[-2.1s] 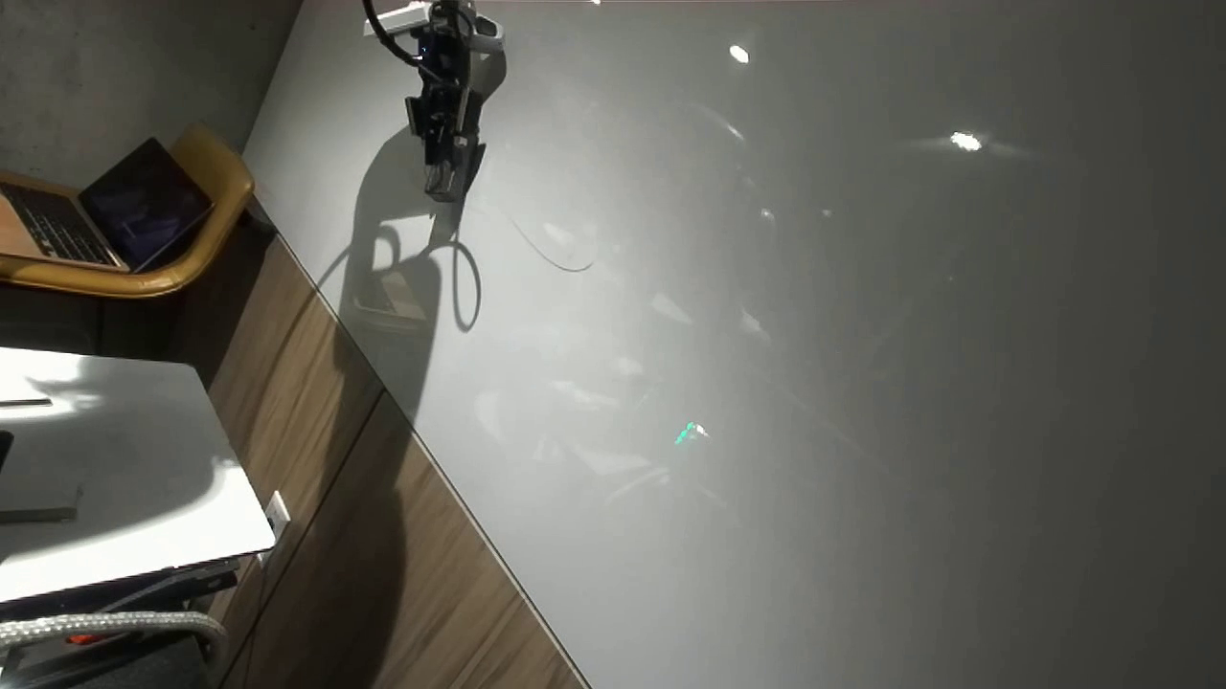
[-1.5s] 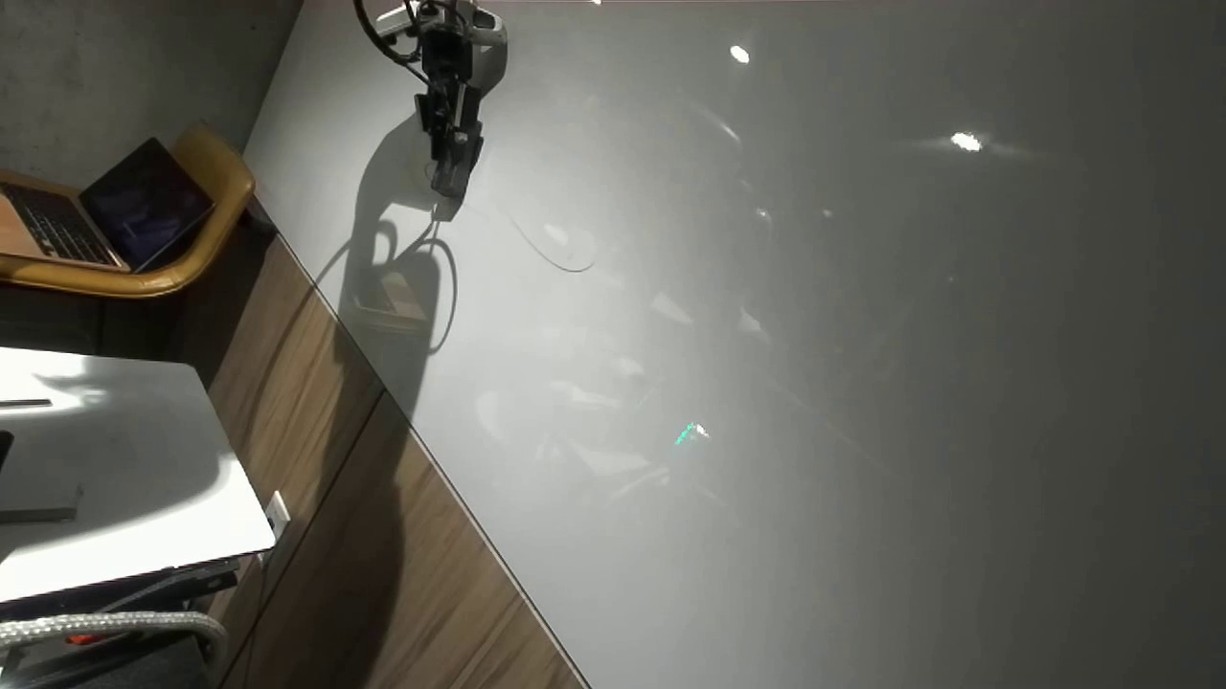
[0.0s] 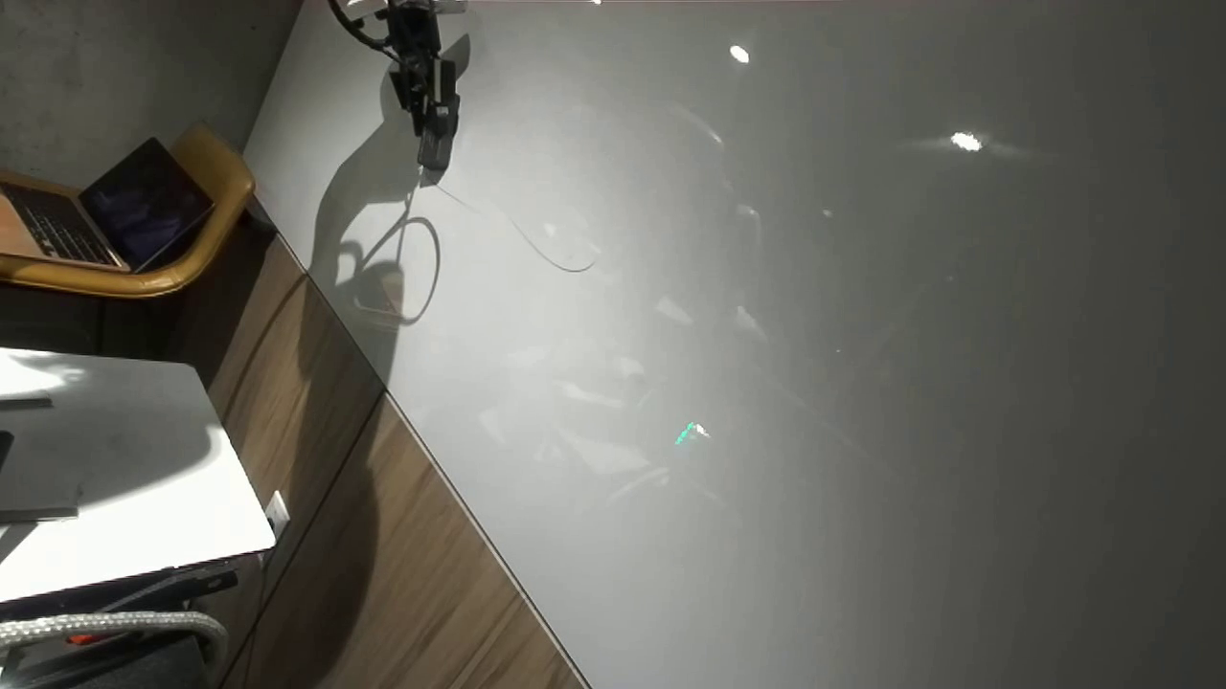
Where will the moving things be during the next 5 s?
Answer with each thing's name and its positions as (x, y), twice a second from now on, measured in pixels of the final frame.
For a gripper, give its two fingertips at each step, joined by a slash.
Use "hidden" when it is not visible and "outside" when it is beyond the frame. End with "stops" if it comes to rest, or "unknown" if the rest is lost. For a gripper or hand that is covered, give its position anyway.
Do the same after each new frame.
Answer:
black whiteboard eraser: (439, 134) (432, 130) (450, 92) (461, 67) (448, 94) (431, 136) (432, 152) (458, 172) (506, 203) (555, 235) (580, 242)
gripper: (442, 134)/(424, 137) (434, 132)/(416, 135) (457, 90)/(436, 92) (469, 64)/(448, 65) (455, 93)/(435, 94) (436, 141)/(417, 141) (431, 155)/(412, 155) (450, 166)/(428, 170) (496, 199)/(473, 205) (563, 240)/(537, 246) (577, 232)/(548, 237)

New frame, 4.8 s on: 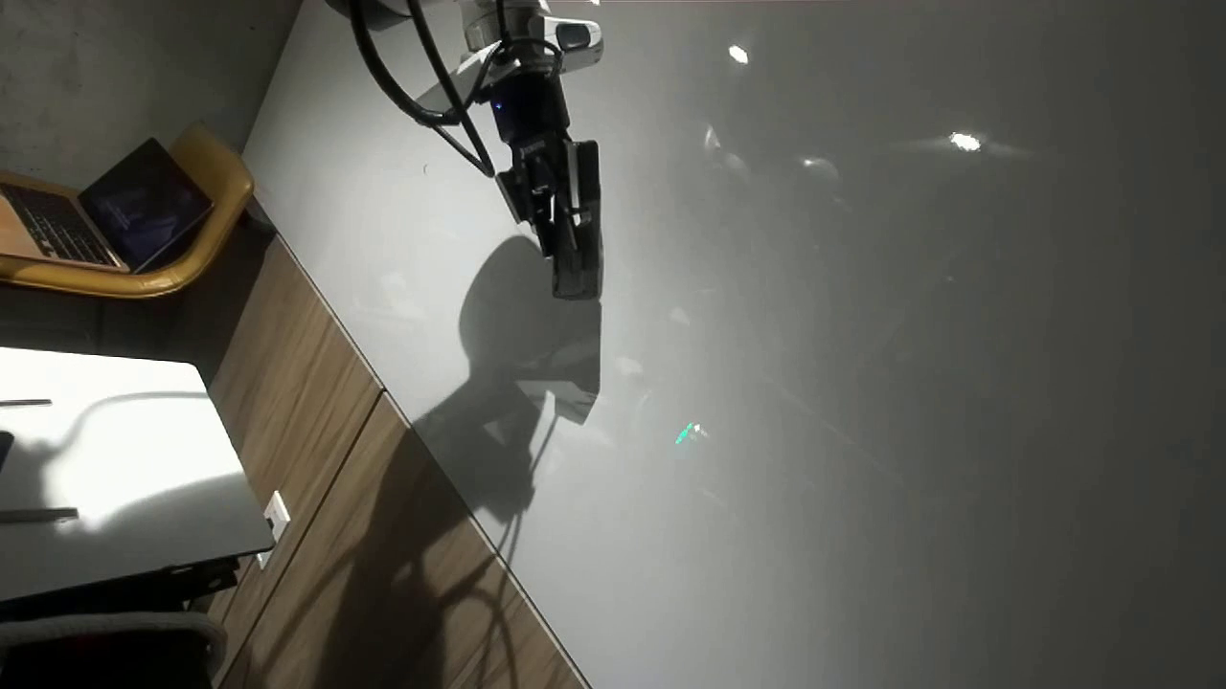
black whiteboard eraser: (577, 243) (585, 240) (593, 237) (590, 231) (572, 220) (547, 209) (514, 197) (489, 190) (521, 222) (584, 254) (531, 243)
gripper: (584, 249)/(556, 255) (562, 201)/(534, 204) (587, 224)/(556, 222) (610, 262)/(579, 260) (590, 245)/(561, 244) (561, 207)/(535, 206) (517, 200)/(493, 197) (496, 199)/(472, 196) (528, 234)/(503, 232) (595, 270)/(567, 268) (569, 261)/(541, 259)

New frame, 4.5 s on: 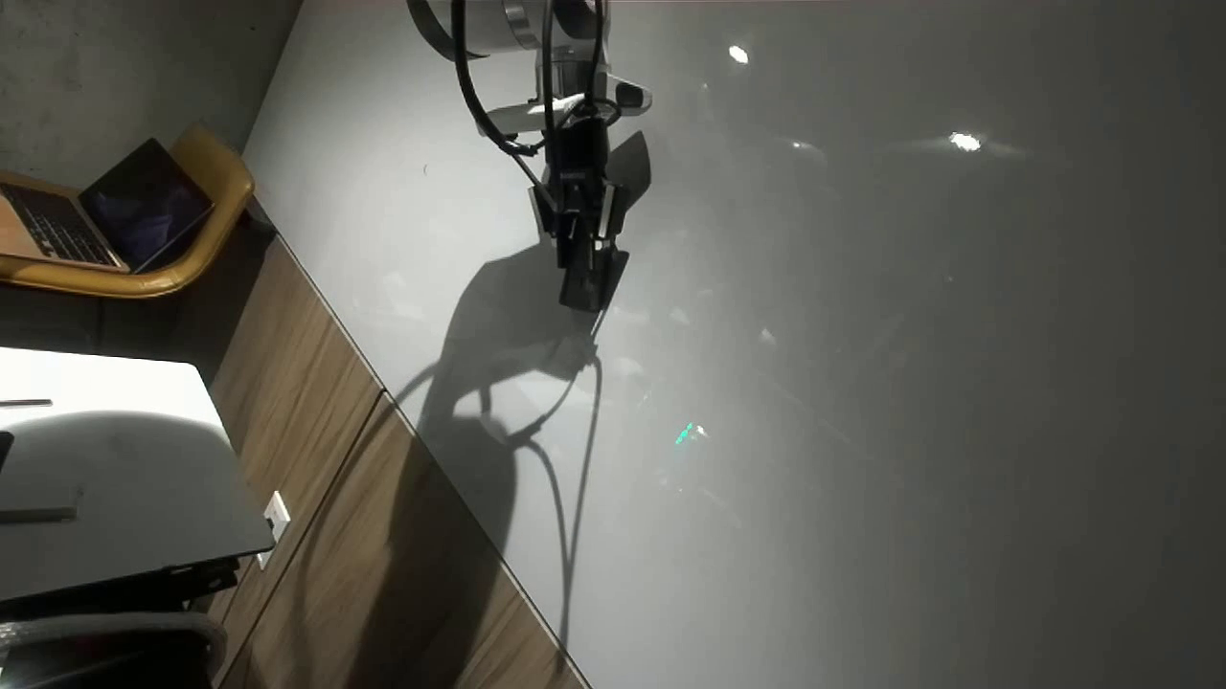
black whiteboard eraser: (588, 256) (527, 242) (466, 228) (428, 213) (425, 165) (440, 114) (439, 116) (436, 123) (424, 157) (431, 184) (408, 201)
gripper: (596, 271)/(568, 268) (563, 260)/(536, 258) (471, 240)/(447, 238) (434, 224)/(411, 223) (432, 169)/(410, 170) (447, 116)/(425, 117) (452, 107)/(431, 107) (441, 125)/(423, 125) (423, 167)/(405, 167) (431, 186)/(412, 188) (438, 215)/(418, 216)

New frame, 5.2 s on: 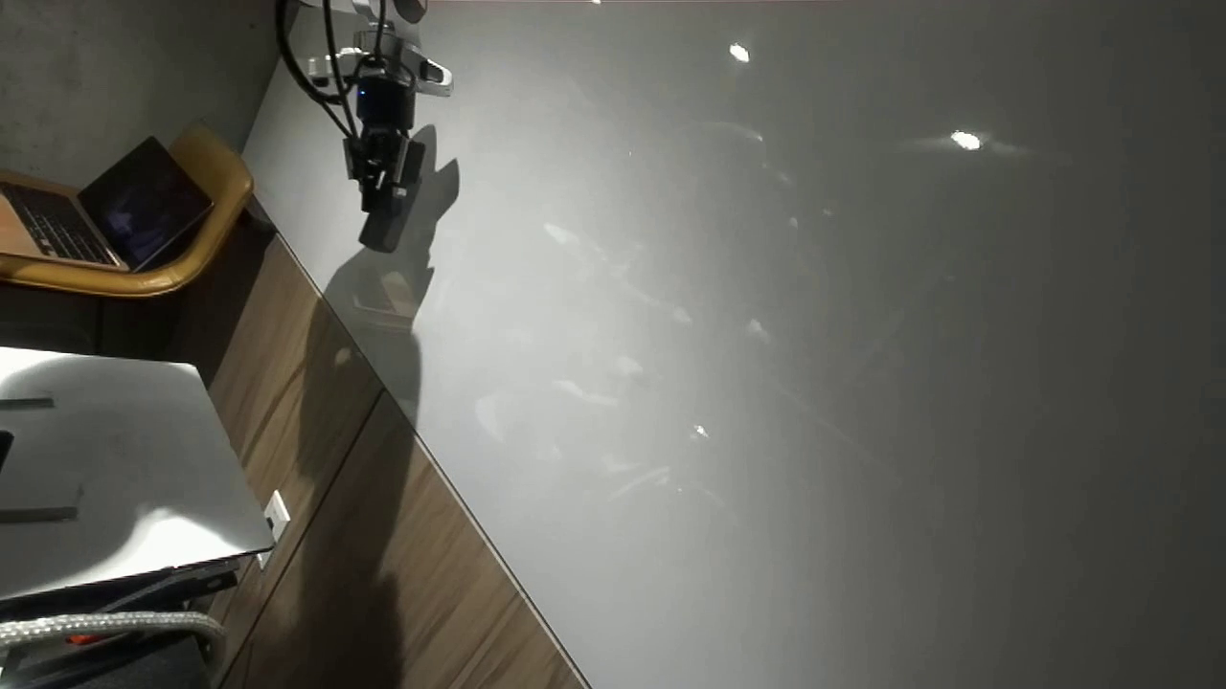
black whiteboard eraser: (391, 207) (313, 261) (234, 314) (213, 376) (214, 407) (188, 419) (183, 424) (184, 428) (197, 459) stops
gripper: (394, 215)/(372, 213) (257, 232)/(233, 225) (233, 319)/(206, 305) (213, 388)/(188, 368) (211, 418)/(189, 398) (188, 428)/(171, 406) (165, 429)/(151, 408) (176, 430)/(158, 404) (191, 433)/(164, 394) (213, 449)/(184, 408) (246, 485)/(213, 438)

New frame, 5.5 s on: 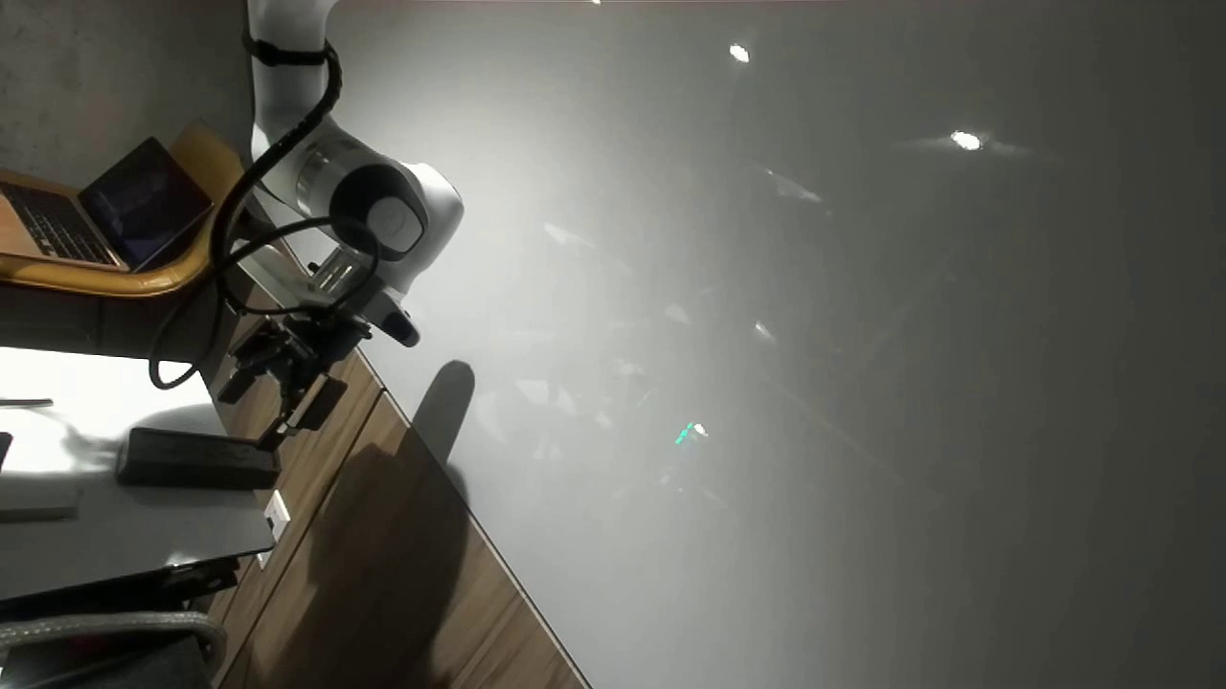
gripper: (263, 450)/(226, 406) (267, 462)/(229, 417) (257, 483)/(220, 435) (250, 490)/(213, 442) (254, 479)/(213, 434) (262, 467)/(218, 427) (239, 474)/(196, 433) (252, 475)/(205, 437) (271, 480)/(224, 442) (279, 458)/(234, 420) (296, 379)/(249, 343)

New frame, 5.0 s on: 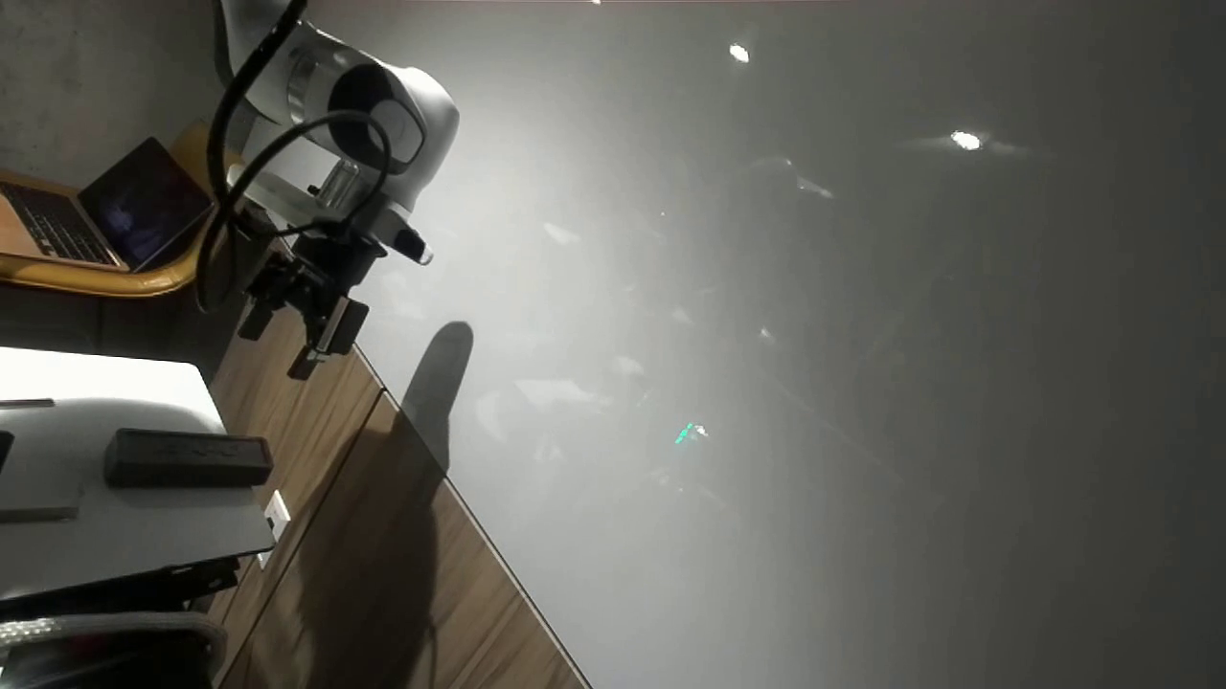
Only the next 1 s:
gripper: (296, 379)/(249, 343) (291, 295)/(240, 255) (283, 289)/(232, 248)

